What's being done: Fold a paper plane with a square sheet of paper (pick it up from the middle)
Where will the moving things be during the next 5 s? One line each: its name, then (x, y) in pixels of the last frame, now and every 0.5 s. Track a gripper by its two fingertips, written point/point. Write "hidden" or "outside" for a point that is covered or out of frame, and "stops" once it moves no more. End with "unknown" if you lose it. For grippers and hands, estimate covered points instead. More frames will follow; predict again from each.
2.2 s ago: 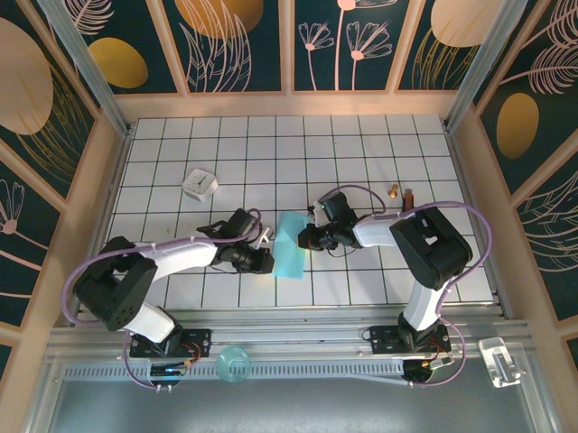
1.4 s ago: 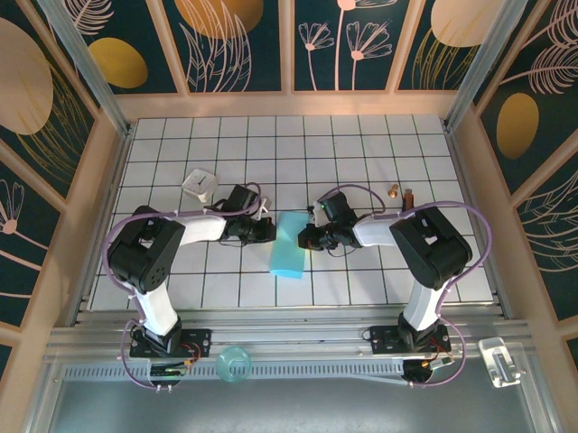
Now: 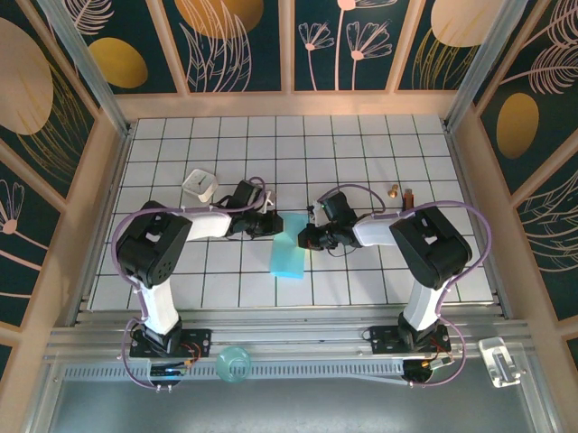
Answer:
robot's left gripper: (281, 228)/(283, 228) (271, 229)/(274, 228) (271, 238)/(273, 238) (278, 250)/(280, 250) (273, 254)/(276, 254) (268, 266)/(269, 266) (270, 272)/(272, 272) (261, 268)/(264, 268) (275, 256)/(278, 255) (272, 256)/(274, 256) (272, 256)/(273, 256)

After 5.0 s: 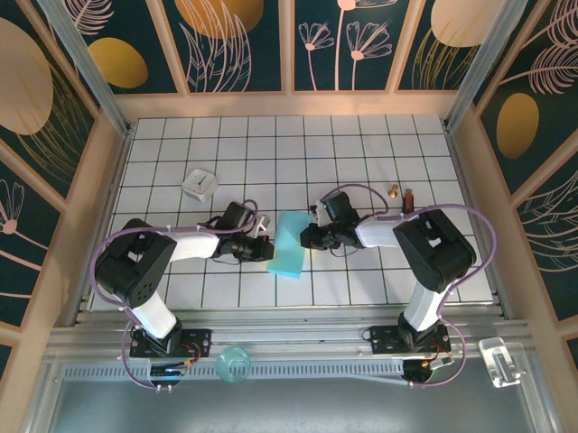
robot's right gripper: (301, 243)/(303, 243) (281, 231)/(281, 231) (274, 241)/(274, 241) (274, 239)/(274, 239) (274, 235)/(274, 235) (275, 226)/(275, 226) (274, 221)/(274, 221) (276, 212)/(276, 212) (276, 207)/(276, 207) (295, 187)/(295, 187) (285, 213)/(285, 213)

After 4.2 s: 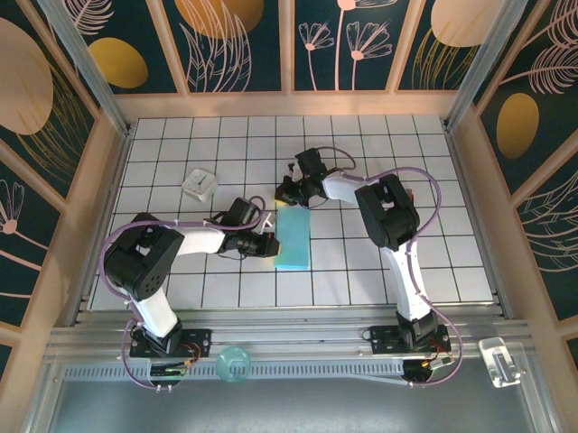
robot's left gripper: (277, 254)/(277, 254) (278, 252)/(278, 252) (278, 252)/(278, 252) (275, 250)/(283, 250) (281, 234)/(281, 234) (283, 231)/(284, 231) (279, 240)/(279, 239) (277, 253)/(277, 252) (277, 260)/(277, 260) (274, 269)/(275, 269) (267, 246)/(272, 245)
robot's right gripper: (277, 200)/(277, 200) (301, 196)/(301, 196) (279, 216)/(279, 216) stops

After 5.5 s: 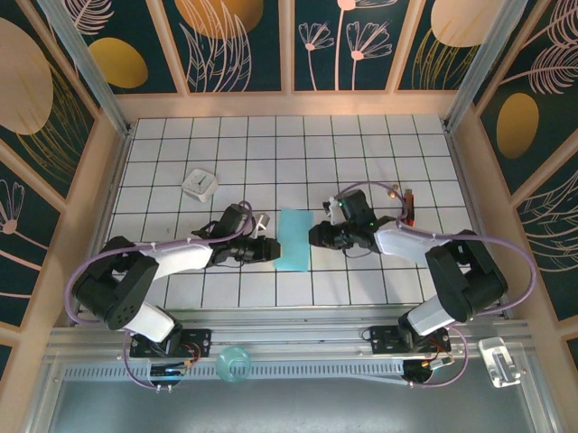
robot's left gripper: (274, 254)/(281, 253) (285, 265)/(292, 263) (283, 222)/(286, 221) (284, 226)/(284, 226) (284, 227)/(284, 227) (284, 227)/(284, 227) (284, 227)/(285, 227) (284, 227)/(285, 227) (278, 230)/(288, 230) (290, 247)/(304, 263) (298, 245)/(308, 259)
robot's right gripper: (308, 240)/(314, 241) (309, 248)/(315, 249) (311, 250)/(318, 252) (305, 262)/(312, 265) (301, 264)/(309, 267) (298, 261)/(306, 265) (300, 254)/(305, 257) (300, 244)/(304, 247) (306, 244)/(306, 244) stops

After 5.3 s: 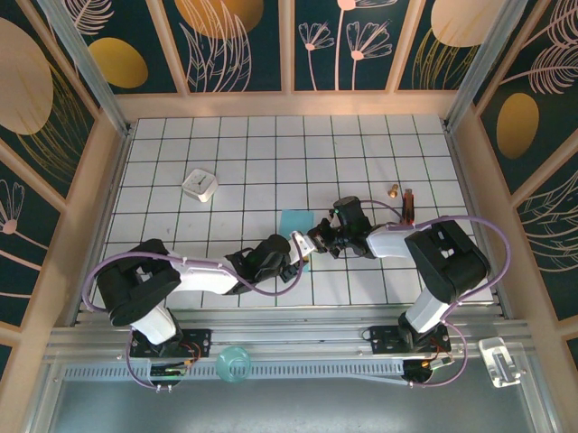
light blue folded paper: (295, 241) (298, 244) (305, 250) (312, 256) stops
robot's left gripper: (301, 249)/(305, 256) (309, 255)/(309, 256) (322, 264)/(323, 264) (319, 258)/(319, 258) (310, 253)/(311, 253) (306, 252)/(306, 252) stops
robot's right gripper: (305, 242)/(305, 242) (309, 236)/(313, 241) (322, 219)/(327, 222) (316, 228)/(319, 230) stops

